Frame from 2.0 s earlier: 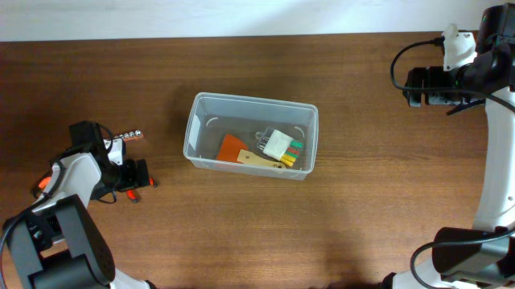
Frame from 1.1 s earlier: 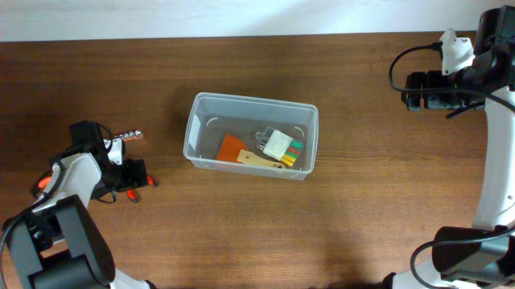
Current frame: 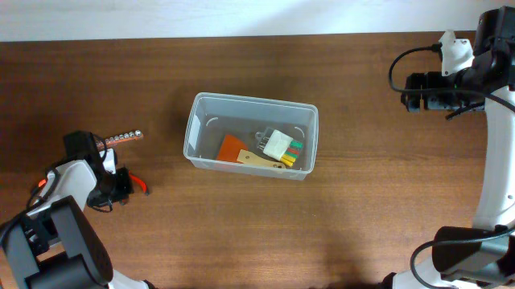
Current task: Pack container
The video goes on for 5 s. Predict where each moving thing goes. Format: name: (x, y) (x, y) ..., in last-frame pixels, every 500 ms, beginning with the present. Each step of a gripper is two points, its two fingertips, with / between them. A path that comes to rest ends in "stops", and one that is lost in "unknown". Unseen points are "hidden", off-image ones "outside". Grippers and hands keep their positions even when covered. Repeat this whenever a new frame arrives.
small red-handled cutters: (128, 185) (130, 184) (162, 102) (201, 126) (232, 145) stops
robot's left gripper: (120, 198)/(126, 196) (127, 197)/(129, 197) (149, 109)/(152, 110) (224, 108)/(225, 110) (223, 136)/(224, 143) (212, 133)/(220, 152) (195, 145)/(206, 161) (195, 150)/(207, 165) (199, 162)/(211, 173) (200, 165)/(212, 176) (173, 101)/(205, 125)

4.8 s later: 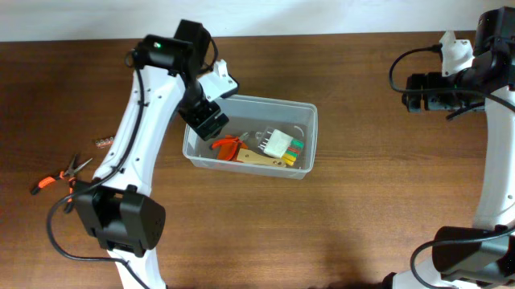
orange socket rail: (119, 139) (119, 139) (119, 139) (119, 139) (119, 139) (119, 141) (119, 146) (118, 138) (114, 108) (188, 103) (247, 102)
robot's left gripper: (192, 109)/(217, 135) (98, 83)/(144, 85) (91, 114)/(105, 73) (110, 151)/(114, 116) (122, 164)/(126, 134) (124, 160)/(127, 140) (126, 152)/(126, 149) (126, 152)/(126, 149) (118, 112)/(121, 109) (212, 77)/(215, 80) (249, 114)/(250, 117)

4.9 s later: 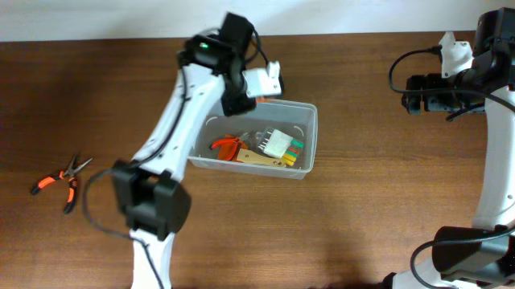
orange socket rail: (248, 100) (245, 114) (243, 125) stops
robot's left gripper: (247, 103)/(248, 107) (249, 125)/(249, 129) (246, 131)/(248, 142) (190, 85)/(214, 118) (39, 114)/(99, 118) (37, 188)/(89, 176) (50, 195)/(92, 183) (59, 199)/(98, 188) (71, 199)/(97, 192) (79, 196)/(90, 193) (82, 196)/(86, 195)

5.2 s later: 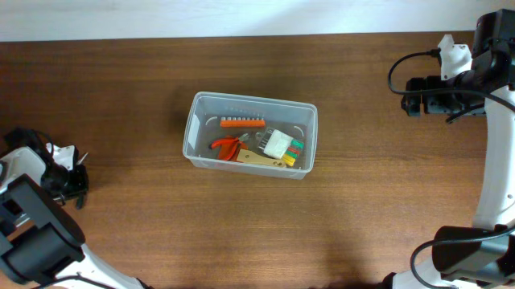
orange and black needle-nose pliers: (68, 180) (81, 127) (152, 126) (224, 125) (225, 137) (227, 146) (229, 144) stops
robot's left gripper: (82, 196)/(86, 195) (93, 140)/(97, 139) (199, 98)/(202, 101) (224, 133)/(226, 136) (224, 155)/(225, 158) (220, 165)/(222, 168) (222, 152)/(229, 161) (212, 128)/(229, 149) (133, 61)/(176, 71) (116, 83)/(161, 84) (96, 123)/(150, 121)
robot's right gripper: (402, 105)/(447, 105) (402, 105)/(447, 105) (402, 105)/(447, 105) (402, 105)/(447, 105) (402, 105)/(447, 105) (402, 105)/(447, 105) (402, 105)/(447, 104) (394, 99)/(438, 96) (347, 53)/(388, 39) (360, 62)/(406, 50) (371, 120)/(419, 110)

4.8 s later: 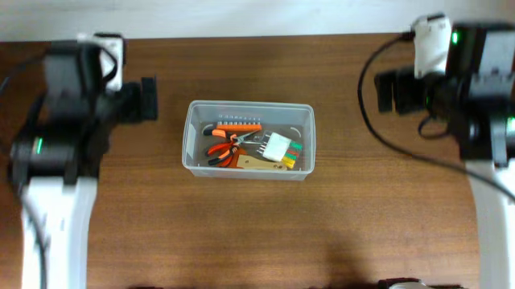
robot's left gripper: (95, 88)/(149, 88) (106, 171)/(157, 169) (107, 183)/(158, 181) (108, 187)/(159, 185) (109, 187)/(159, 186) (109, 187)/(159, 186) (109, 187)/(159, 186) (120, 197)/(169, 198) (124, 175)/(172, 177) (136, 181)/(181, 184) (137, 182)/(181, 184)
robot's right gripper: (375, 82)/(426, 70) (377, 174)/(425, 168) (372, 187)/(418, 182) (370, 187)/(416, 182) (368, 172)/(414, 167) (362, 183)/(405, 181) stops

